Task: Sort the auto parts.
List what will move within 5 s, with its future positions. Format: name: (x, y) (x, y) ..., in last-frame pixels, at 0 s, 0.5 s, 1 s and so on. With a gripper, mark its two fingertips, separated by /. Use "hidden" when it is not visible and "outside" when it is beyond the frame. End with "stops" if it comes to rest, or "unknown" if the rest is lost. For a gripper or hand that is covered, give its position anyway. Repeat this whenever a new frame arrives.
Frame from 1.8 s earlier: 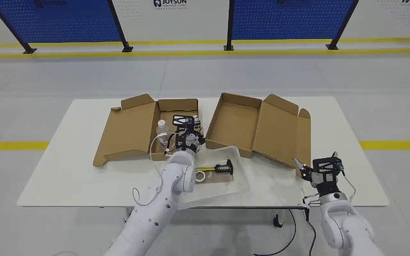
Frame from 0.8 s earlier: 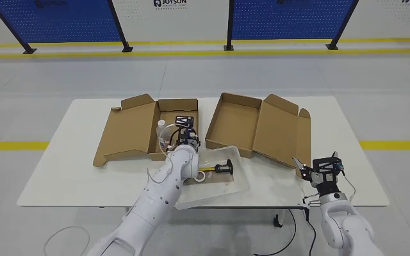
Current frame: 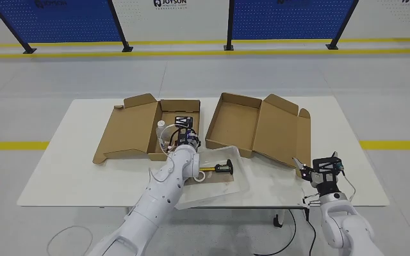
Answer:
robot's left gripper: (178, 136)/(199, 137) (176, 130)/(211, 134) (176, 149)/(211, 166) (176, 155)/(208, 175) (168, 143)/(197, 167) (161, 146)/(187, 171) (158, 147)/(183, 171) (158, 149)/(182, 173) (162, 150)/(185, 175) (165, 151)/(188, 177) (156, 145)/(180, 169)

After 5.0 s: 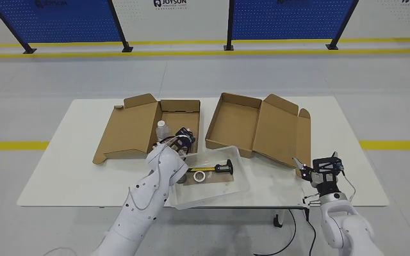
black tape roll: (181, 179) (181, 179) (183, 179) (185, 180) (189, 181) (192, 184) (190, 183) (188, 186) (192, 188) (192, 189) (190, 184)
robot's left gripper: (156, 145)/(180, 169) (157, 147)/(179, 172) (162, 147)/(183, 173) (165, 149)/(186, 175) (170, 151)/(191, 178) (174, 157)/(194, 185) (173, 156)/(193, 184) (177, 161)/(191, 182) (181, 169)/(191, 184) (184, 174)/(191, 186) (187, 177)/(187, 178)

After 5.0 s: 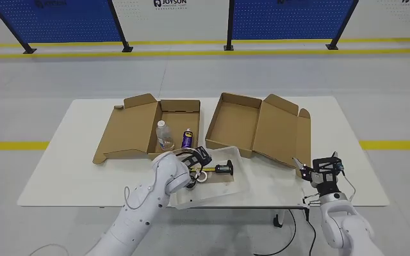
black tape roll: (190, 184) (199, 175) (200, 178) (194, 169) (176, 156) (165, 149) (160, 146) (157, 143) (157, 143) (159, 143) hidden
robot's left gripper: (187, 177)/(187, 178) (193, 169)/(193, 169) (196, 172)/(197, 173) (191, 167)/(192, 167) (165, 150)/(166, 150) (160, 146)/(161, 147) (156, 143)/(156, 143) (152, 142)/(153, 142) (152, 141)/(153, 142) (154, 141)/(155, 141) (158, 144)/(158, 144)

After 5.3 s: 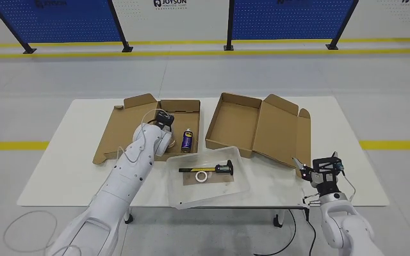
robot's left gripper: (156, 143)/(160, 145) (152, 137)/(166, 143) (139, 130)/(174, 142) (100, 126)/(145, 127) (81, 132)/(129, 129) stops
robot's right gripper: (297, 157)/(339, 153) (297, 157)/(339, 153) (297, 157)/(339, 153) (297, 157)/(339, 153) (297, 157)/(339, 153) (268, 148)/(310, 136) (224, 141)/(261, 124) (212, 161)/(245, 144) (212, 161)/(245, 144) (208, 164)/(239, 146) (204, 169)/(232, 152)

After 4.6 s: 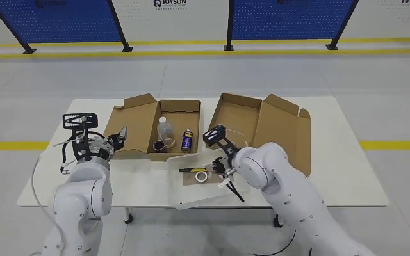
white tape roll: (201, 177) (201, 177) (201, 177) (201, 177) (201, 176) (200, 175) (198, 173) (201, 162) (203, 157) (210, 147) (237, 128)
robot's right gripper: (207, 166)/(238, 148) (205, 169)/(229, 154) (204, 171)/(217, 162) (203, 174)/(213, 167) (203, 175)/(213, 169) (207, 173)/(208, 172) (203, 168)/(204, 168) (207, 158)/(208, 158) (206, 155)/(207, 155) (208, 150)/(209, 150) (249, 123)/(250, 123)

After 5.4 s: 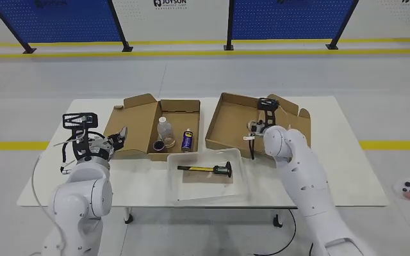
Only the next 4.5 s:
white tape roll: (251, 127) (248, 136) (245, 143) stops
robot's right gripper: (259, 125)/(260, 126) (253, 131)/(258, 131) (245, 126)/(254, 126) (215, 139)/(239, 130) (201, 177)/(222, 160) (206, 179)/(223, 162) (207, 178)/(223, 161) (205, 179)/(220, 164) (200, 180)/(217, 163) (206, 180)/(220, 166)

